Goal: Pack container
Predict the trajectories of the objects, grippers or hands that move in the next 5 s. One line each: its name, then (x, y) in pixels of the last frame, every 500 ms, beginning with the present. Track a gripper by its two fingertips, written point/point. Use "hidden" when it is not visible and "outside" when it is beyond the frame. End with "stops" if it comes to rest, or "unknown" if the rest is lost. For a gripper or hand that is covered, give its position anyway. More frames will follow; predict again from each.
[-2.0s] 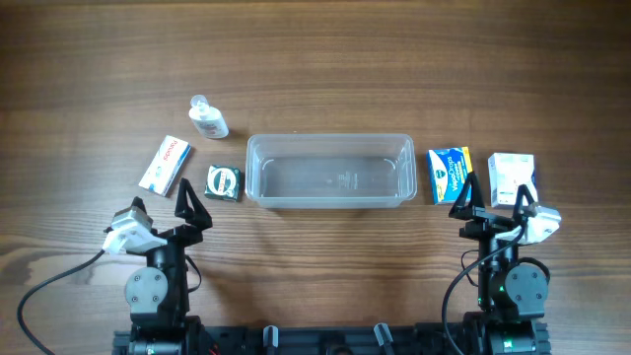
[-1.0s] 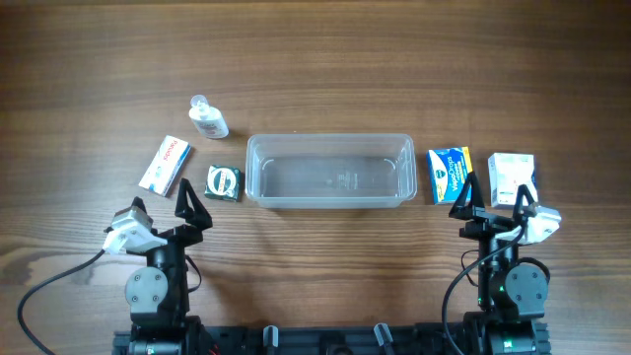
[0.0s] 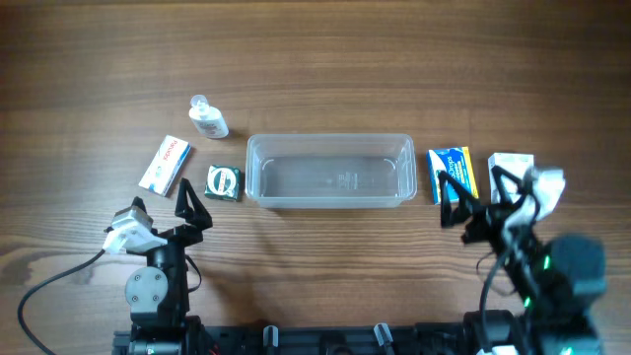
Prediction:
blue and yellow VapoDrops box: (452, 176) (453, 176) (453, 176) (457, 174) (456, 174) (454, 175) (454, 175) (453, 175) (452, 175) (457, 174) (447, 146)
robot's right gripper: (445, 170)/(494, 166) (446, 143)/(499, 148) (431, 169)/(478, 169) (432, 179)/(476, 179) (435, 177)/(482, 179) (435, 168)/(481, 172) (432, 169)/(478, 175) (431, 172)/(475, 178) (435, 171)/(470, 177) (443, 176)/(475, 181) (427, 144)/(464, 147)

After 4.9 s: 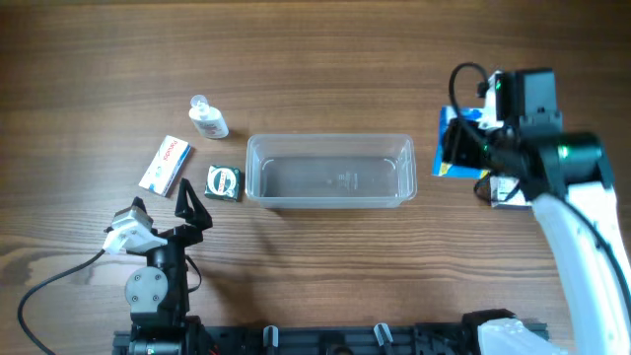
blue and yellow VapoDrops box: (460, 143) (392, 159) (382, 172) (379, 175) stops
white box with dark blue trim: (513, 180) (513, 180) (513, 180) (513, 180) hidden (513, 180) (513, 180) (513, 180) (513, 169) (418, 151) (345, 164)
robot's right gripper: (443, 141)/(480, 145) (375, 157)/(409, 159) (366, 171)/(398, 173) (364, 171)/(402, 173) (370, 157)/(412, 157) (502, 133)/(557, 152) (502, 159)/(549, 170) (489, 182)/(532, 190) (497, 172)/(526, 182) (406, 145)/(438, 145) (326, 169)/(356, 168)

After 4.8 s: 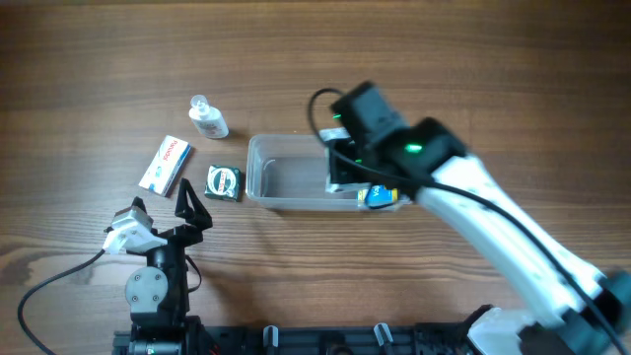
blue and yellow VapoDrops box: (377, 177) (377, 179) (378, 179) (378, 179) (378, 179) (378, 179) (378, 179) (387, 179) (395, 178) stops
white box with dark blue trim: (347, 161) (341, 172) (338, 178) (339, 179) (338, 180) (338, 180) (338, 180) (348, 179) (356, 178) stops
clear plastic container: (332, 173) (332, 174) (331, 176) (332, 176) (332, 176) (332, 176) (332, 176) (343, 175) (352, 175) stops
robot's left gripper: (140, 198)/(184, 181) (140, 198)/(184, 181) (140, 198)/(184, 181) (140, 198)/(184, 181) (140, 198)/(184, 181) (140, 198)/(184, 181) (140, 198)/(184, 181) (140, 198)/(184, 181) (140, 198)/(184, 181) (140, 198)/(184, 181) (160, 197)/(202, 185)
robot's right gripper: (332, 162)/(363, 160) (325, 178)/(355, 178) (321, 181)/(358, 182) (325, 178)/(359, 176) (330, 179)/(337, 178) (328, 177)/(337, 176) (312, 185)/(314, 184) (322, 182)/(334, 180) (326, 130)/(357, 125) (468, 137)/(532, 147) (469, 149)/(534, 160)

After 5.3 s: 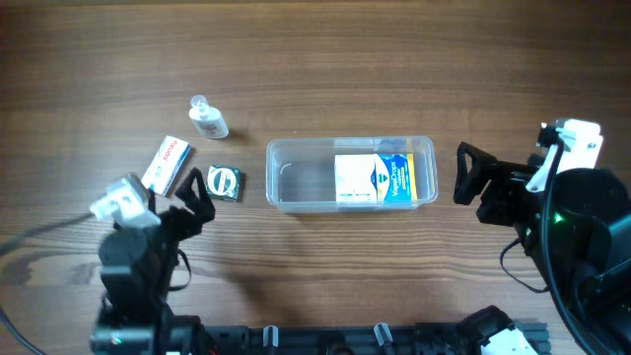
robot's left gripper: (153, 190)/(197, 172) (110, 129)/(165, 104) (99, 140)/(155, 116) (100, 141)/(156, 128) (134, 144)/(182, 152) (146, 156)/(186, 170) (136, 164)/(175, 173) (141, 157)/(178, 167) (148, 161)/(183, 170) (149, 162)/(172, 163) (145, 120)/(173, 119)
robot's right gripper: (464, 147)/(529, 157) (454, 142)/(519, 152) (433, 129)/(498, 136) (477, 132)/(555, 126) (481, 139)/(561, 130) (480, 139)/(558, 129) (477, 152)/(554, 142) (476, 157)/(552, 147) stops

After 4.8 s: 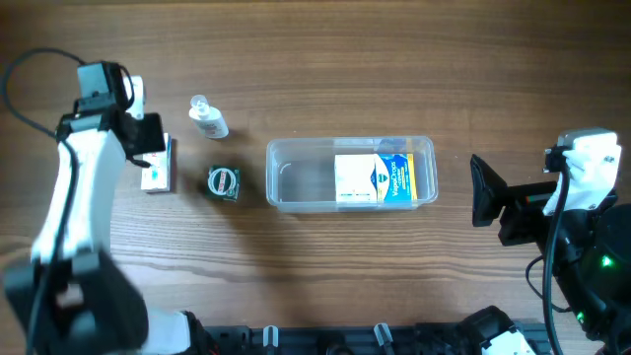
slim Panadol box: (157, 164) (157, 164) (157, 164) (159, 163) (154, 159) (197, 164) (274, 177) (306, 183) stops
robot's left gripper: (134, 136)/(160, 134) (123, 124)/(168, 118) (132, 157)/(170, 149) (145, 165)/(180, 159) (158, 167)/(170, 165) (160, 136)/(179, 135) (284, 138)/(300, 154) (309, 150)/(316, 165) (314, 165)/(321, 177) (313, 180)/(319, 188) (303, 178)/(313, 190)

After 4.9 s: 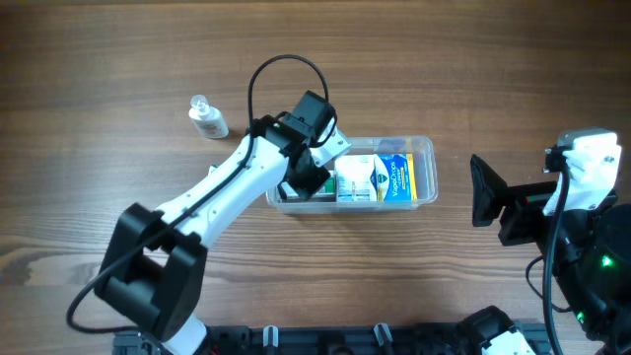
blue and yellow VapoDrops box: (395, 178) (395, 178) (396, 178) (391, 174) (387, 170) (383, 166) (380, 162) (377, 158) stops
white box with dark blue trim: (356, 178) (356, 180) (358, 182) (353, 180) (348, 177) (345, 174) (342, 169) (340, 165) stops
slim Panadol box: (308, 184) (307, 188) (307, 190) (303, 186) (299, 182) (296, 177) (293, 173) (290, 168) stops
clear plastic container: (352, 175) (352, 177) (354, 178) (350, 176) (346, 174) (342, 171) (338, 167) (334, 163) stops
robot's left gripper: (306, 174)/(316, 186) (304, 185)/(313, 201) (310, 185)/(317, 198) (298, 167)/(305, 177) (297, 178)/(311, 193) (304, 190)/(321, 209) (304, 177)/(316, 191) (293, 162)/(304, 175) (292, 163)/(312, 180) (214, 169)/(246, 173) (187, 179)/(228, 174)

